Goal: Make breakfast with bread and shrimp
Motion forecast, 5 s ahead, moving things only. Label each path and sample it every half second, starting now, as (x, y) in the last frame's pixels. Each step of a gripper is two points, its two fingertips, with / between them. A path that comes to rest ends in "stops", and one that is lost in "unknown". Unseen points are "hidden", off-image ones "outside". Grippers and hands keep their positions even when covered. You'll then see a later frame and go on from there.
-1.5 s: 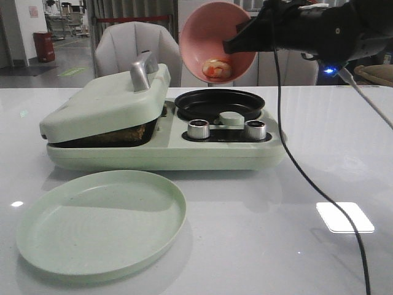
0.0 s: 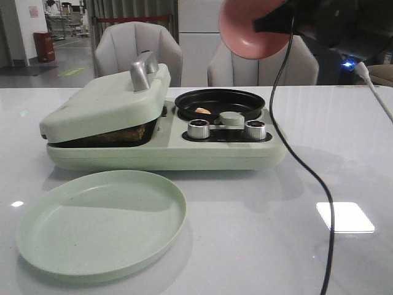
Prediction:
pink bowl: (256, 22) (295, 30) (329, 63) (352, 107) (349, 145) (350, 157) stops
robot's right gripper: (280, 6)/(290, 3) (307, 24)/(317, 26) (370, 66)/(381, 70) (386, 108)/outside (380, 155)/(391, 159) (374, 152)/outside (361, 28)/(390, 31) outside outside outside outside

